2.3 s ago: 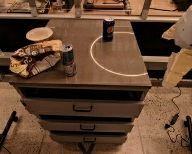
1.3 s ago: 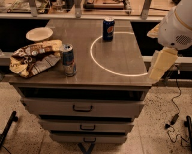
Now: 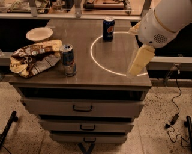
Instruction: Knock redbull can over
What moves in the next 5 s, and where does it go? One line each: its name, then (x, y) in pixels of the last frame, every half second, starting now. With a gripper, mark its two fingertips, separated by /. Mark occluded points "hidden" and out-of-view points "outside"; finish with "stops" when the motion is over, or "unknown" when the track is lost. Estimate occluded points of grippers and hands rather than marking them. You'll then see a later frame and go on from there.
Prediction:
robot gripper with yellow fingers: (130, 76)/(129, 32) (116, 79)/(115, 37) (91, 75)/(95, 36) (89, 74)/(94, 34) (83, 73)/(90, 34) (77, 67)/(91, 29) (74, 63)/(91, 26) (64, 63)/(82, 29) (55, 63)/(75, 31) (48, 62)/(72, 32) (49, 63)/(72, 33)

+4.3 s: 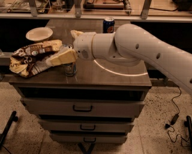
blue and silver Red Bull can: (68, 60) (68, 60) (68, 60) (68, 60) (69, 59) (70, 57) (72, 50) (75, 40) (83, 33) (89, 29) (94, 30)
robot gripper with yellow fingers: (48, 62)/(72, 32) (49, 63)/(72, 32) (50, 63)/(72, 33) (53, 63)/(72, 38) (56, 58)/(69, 41) (60, 53)/(67, 43) (62, 45)/(69, 36) (65, 36)/(70, 27) (73, 31)/(76, 22) (79, 28)/(81, 19) (84, 30)/(85, 20)

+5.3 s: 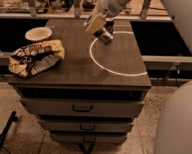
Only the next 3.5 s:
blue and silver Red Bull can: (99, 31) (113, 33) (121, 40) (123, 51) (123, 62) (122, 61) (121, 64) (121, 64)
robot gripper with yellow fingers: (88, 32)/(90, 21) (101, 38)/(102, 27) (110, 47)/(111, 35) (113, 57)/(114, 46) (112, 69)/(113, 57) (112, 69)/(113, 52) (113, 75)/(114, 44) (117, 72)/(119, 41)

